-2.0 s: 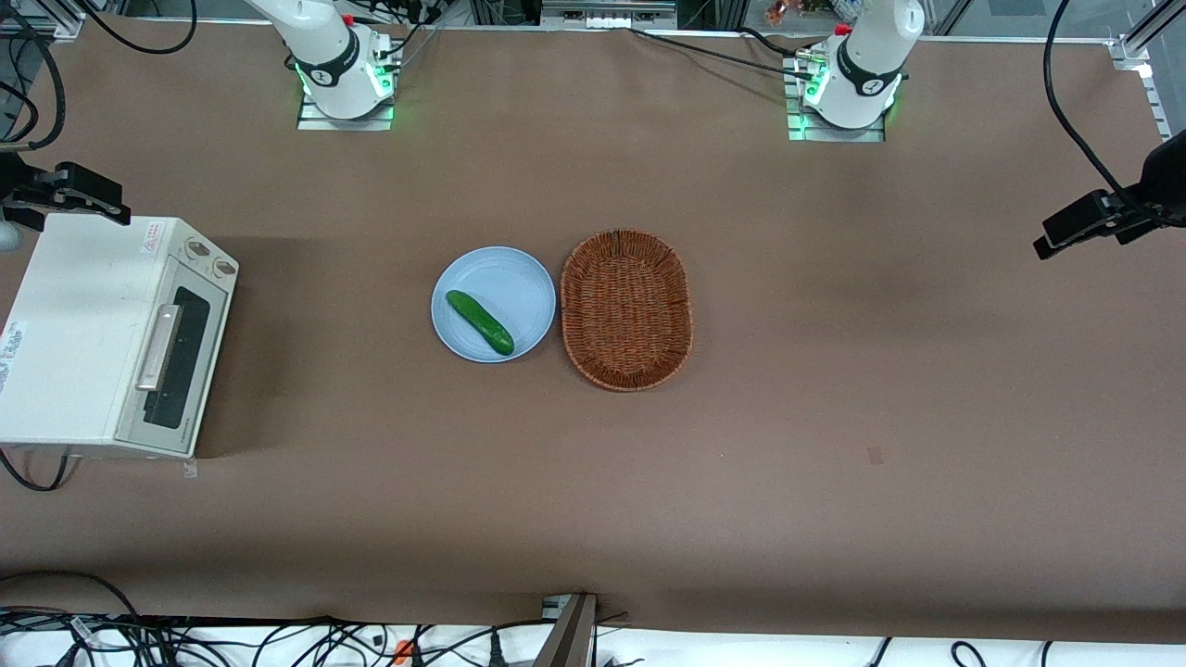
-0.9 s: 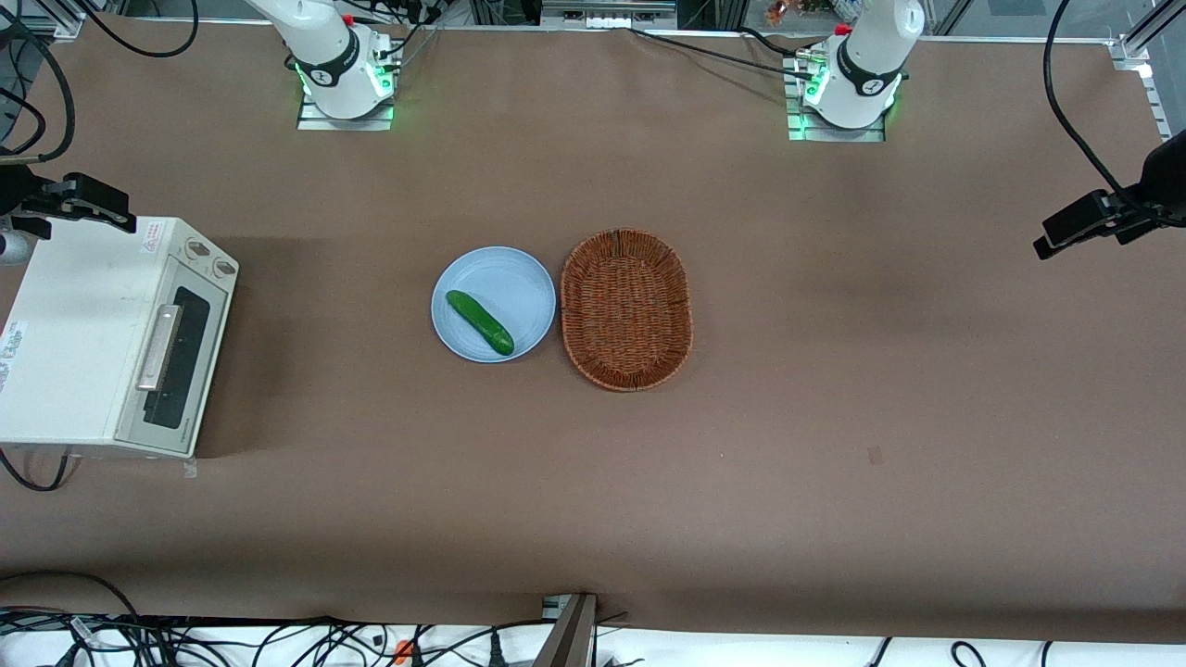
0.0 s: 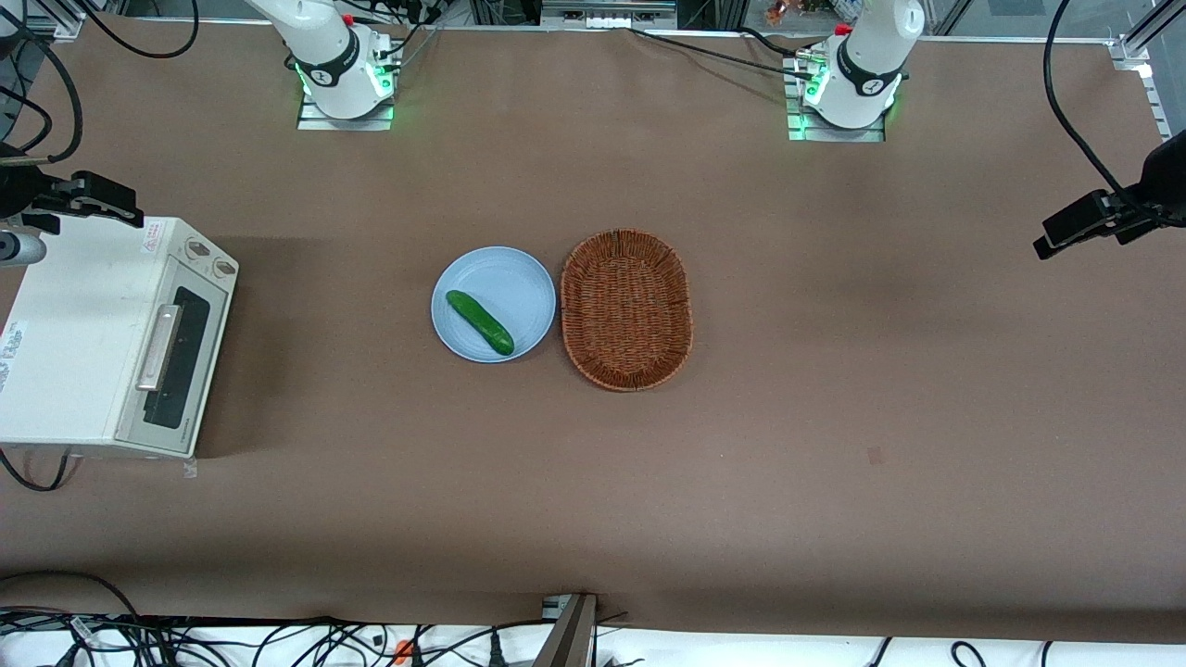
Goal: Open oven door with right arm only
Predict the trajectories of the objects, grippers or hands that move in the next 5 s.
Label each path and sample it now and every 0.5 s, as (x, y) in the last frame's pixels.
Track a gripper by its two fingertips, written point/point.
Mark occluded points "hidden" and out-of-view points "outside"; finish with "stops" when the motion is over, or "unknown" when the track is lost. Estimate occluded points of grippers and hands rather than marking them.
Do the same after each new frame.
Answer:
oven door with glass window: (174, 358) (174, 358) (174, 358) (174, 358) (174, 358) (174, 358) (174, 358) (175, 358) (177, 358) (182, 358) (200, 359)
gripper: (65, 229)/(140, 222) (149, 254)/(180, 252) (213, 279)/(213, 279) (200, 296)/(200, 296) (174, 307)/(174, 307) (161, 312)/(162, 312) (158, 319)/(159, 319) (156, 323)/(157, 323) (161, 325)/(161, 325) (181, 328)/(181, 328) (223, 335)/(223, 334)

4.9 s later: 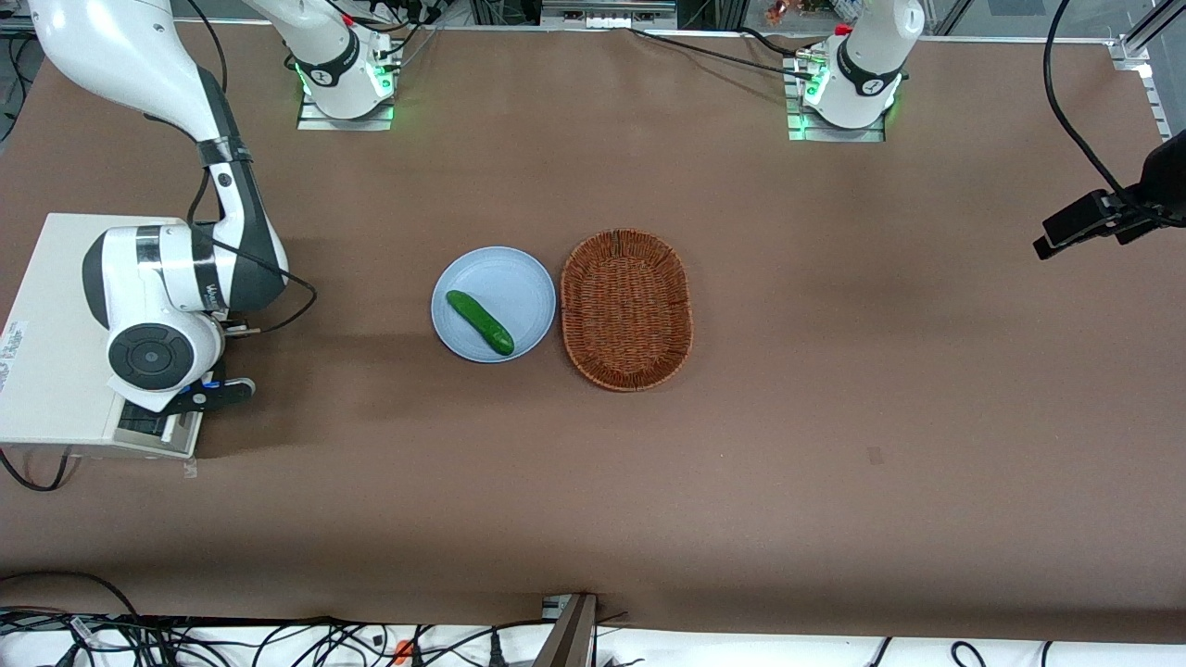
oven door with glass window: (193, 358) (218, 362) (238, 369) (249, 373) stops
gripper: (208, 332)/(208, 332) (260, 345)/(261, 344) (297, 358)/(297, 358) (308, 363)/(309, 362) (319, 353)/(319, 353) (340, 356)/(341, 356) (300, 368)/(300, 368) (193, 312)/(229, 308) (109, 260)/(179, 252) (56, 190)/(128, 185) (64, 196)/(135, 191)

